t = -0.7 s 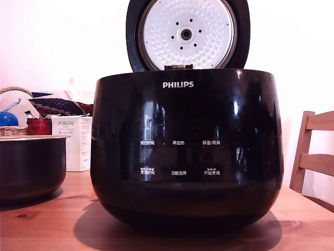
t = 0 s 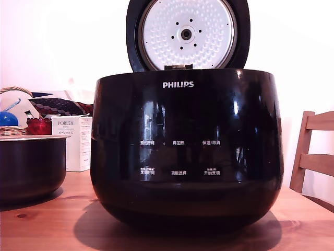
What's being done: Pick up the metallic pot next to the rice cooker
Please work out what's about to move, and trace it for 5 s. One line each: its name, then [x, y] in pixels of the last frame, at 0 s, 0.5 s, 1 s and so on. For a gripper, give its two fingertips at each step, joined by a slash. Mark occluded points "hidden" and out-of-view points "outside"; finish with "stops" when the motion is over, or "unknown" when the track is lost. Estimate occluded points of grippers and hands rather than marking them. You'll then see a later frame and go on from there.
dark metallic pot: [30, 168] [30, 168] [30, 168] [30, 168] [30, 168] [30, 168] [30, 168] [27, 164] [23, 159] [23, 135] [25, 98]
black robot gripper: outside outside outside outside outside [1, 157]/[6, 150] [1, 161]/[4, 156] outside outside outside outside

